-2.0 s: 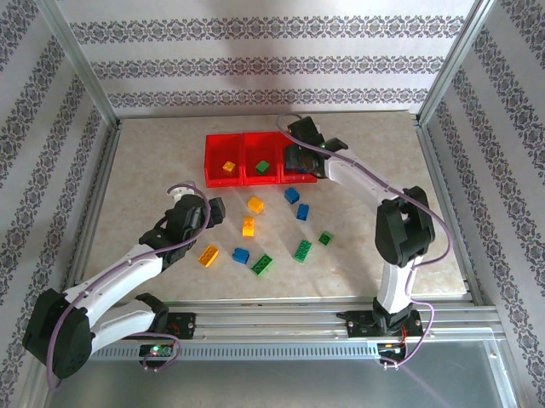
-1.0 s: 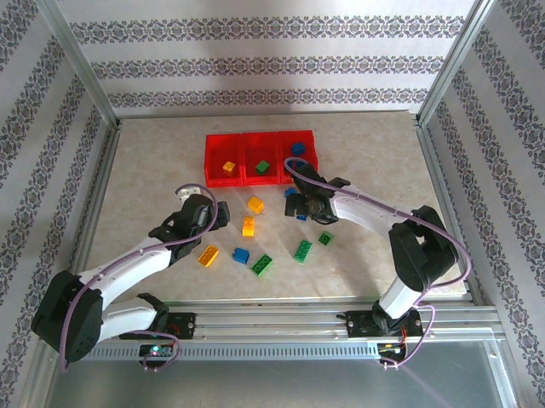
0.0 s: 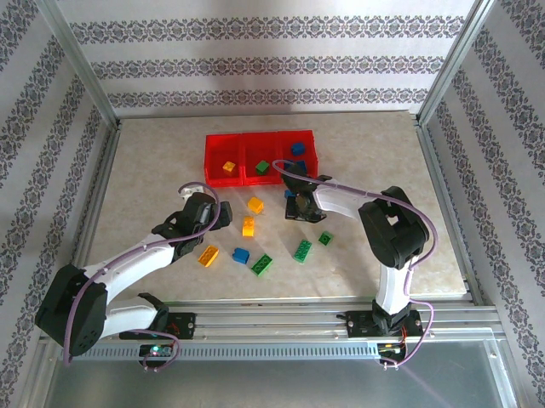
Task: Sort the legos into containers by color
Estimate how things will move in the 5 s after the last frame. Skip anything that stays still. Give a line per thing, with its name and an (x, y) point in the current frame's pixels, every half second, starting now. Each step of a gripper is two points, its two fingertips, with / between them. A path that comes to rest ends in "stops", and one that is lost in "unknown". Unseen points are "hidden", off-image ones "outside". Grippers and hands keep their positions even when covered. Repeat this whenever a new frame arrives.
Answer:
robot's left gripper: (195, 214)/(224, 208) (195, 214)/(224, 208) (195, 214)/(224, 208) (197, 214)/(225, 208) (201, 215)/(229, 210) (201, 220)/(230, 216) (193, 237)/(222, 237) (191, 253)/(218, 252) (189, 259)/(213, 258) (193, 257)/(208, 256) (195, 255)/(203, 255)
robot's right gripper: (293, 215)/(306, 217) (297, 213)/(307, 215) (299, 195)/(307, 196) (293, 158)/(302, 159) (289, 153)/(301, 154) (286, 155)/(303, 156) (289, 168)/(315, 170) (308, 185)/(338, 191) (315, 188)/(345, 197) stops

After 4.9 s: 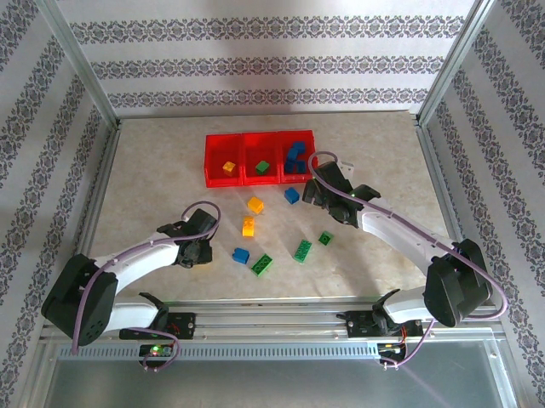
robot's left gripper: (195, 256)/(203, 255) (204, 226)/(213, 225) (214, 170)/(223, 169) (217, 156)/(225, 155) (216, 161)/(225, 161) (214, 164)/(227, 163) (203, 174)/(224, 171) (190, 191)/(219, 184) (187, 200)/(216, 192) stops
robot's right gripper: (313, 191)/(343, 199) (313, 191)/(343, 200) (314, 190)/(344, 199) (316, 190)/(346, 200) (317, 194)/(347, 203) (318, 196)/(348, 205) (322, 205)/(352, 215) (316, 230)/(344, 239) (315, 232)/(338, 242) (318, 234)/(335, 242) (323, 238)/(333, 242)

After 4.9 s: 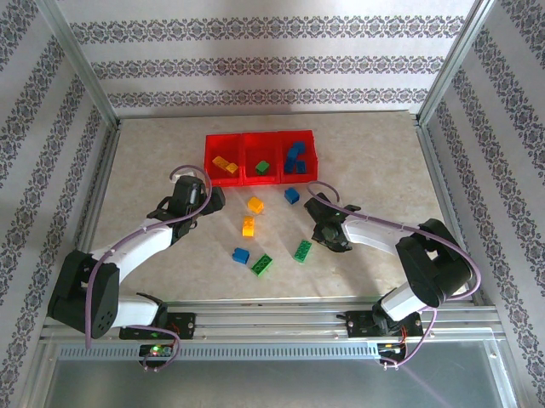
robot's left gripper: (189, 202)/(217, 194) (189, 203)/(217, 194) (188, 204)/(216, 195) (185, 206)/(212, 197) (185, 208)/(212, 198) (186, 211)/(213, 201) (189, 211)/(216, 202) (192, 213)/(218, 204) stops
robot's right gripper: (322, 236)/(334, 242) (321, 236)/(330, 239) (294, 207)/(302, 209) (264, 174)/(272, 174) (257, 163)/(266, 161) (251, 151)/(264, 148) (252, 155)/(267, 151) (274, 180)/(295, 178) (288, 192)/(310, 190) (282, 193)/(301, 190) (284, 197)/(297, 194)

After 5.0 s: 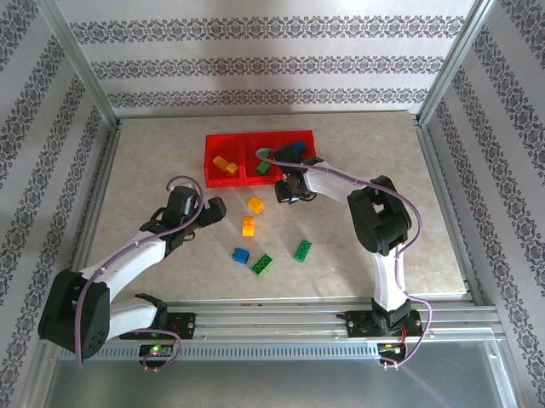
small blue brick: (291, 196) hidden hidden hidden hidden hidden hidden hidden hidden hidden (298, 156)
robot's left gripper: (194, 215)/(220, 206) (194, 215)/(220, 206) (194, 215)/(220, 206) (194, 216)/(220, 207) (194, 216)/(220, 207) (197, 216)/(224, 209) (215, 218)/(242, 216) (229, 219)/(254, 220) (237, 222)/(260, 224) stops
robot's right gripper: (284, 197)/(297, 194) (284, 199)/(294, 198) (287, 195)/(295, 194) (296, 166)/(304, 165) (296, 161)/(304, 161) (294, 162)/(308, 161) (300, 161)/(308, 161) (302, 168)/(307, 168) (299, 160)/(303, 160) (297, 149)/(304, 149) (294, 139)/(308, 139)

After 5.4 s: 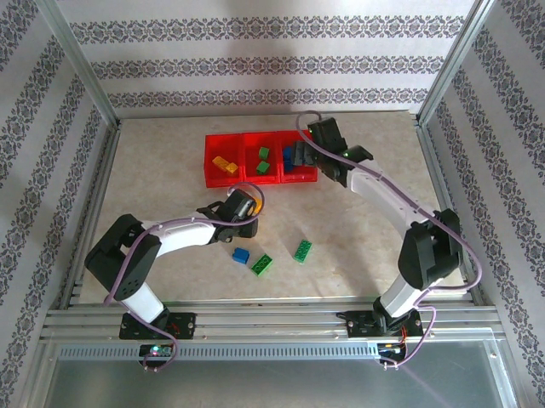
robot's left gripper: (240, 224)/(252, 226) (238, 223)/(246, 224) (220, 188)/(229, 188) (214, 155)/(223, 154) (218, 149)/(226, 148) (218, 150)/(229, 149) (214, 150)/(229, 149) (200, 148)/(221, 145) (180, 162)/(211, 156) (177, 169)/(208, 162) (176, 171)/(206, 164)
robot's right gripper: (300, 151)/(331, 154) (312, 194)/(342, 200) (314, 226)/(344, 236) (307, 244)/(333, 253) (302, 252)/(326, 260) (299, 256)/(322, 263) (296, 255)/(317, 261) (296, 254)/(316, 260) (291, 249)/(311, 256) (289, 251)/(304, 255) (290, 250)/(298, 251)

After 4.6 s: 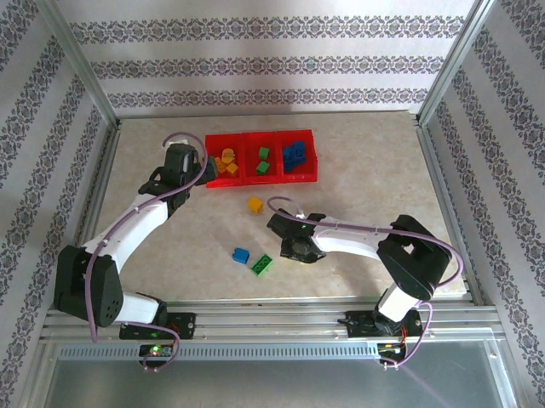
robot's left gripper: (177, 170)/(208, 163) (175, 171)/(206, 164) (173, 179)/(203, 172) (173, 194)/(202, 186) (173, 206)/(202, 198) (180, 211)/(208, 203) (201, 212)/(227, 208) (229, 202)/(253, 202) (241, 197)/(262, 201) (244, 196)/(264, 203) (244, 201)/(264, 209)
robot's right gripper: (289, 252)/(302, 255) (288, 247)/(296, 248) (276, 199)/(283, 198) (264, 168)/(270, 168) (255, 158)/(262, 158) (252, 160)/(264, 158) (253, 157)/(267, 156) (273, 159)/(293, 161) (294, 179)/(324, 184) (306, 183)/(337, 190) (308, 183)/(338, 191)

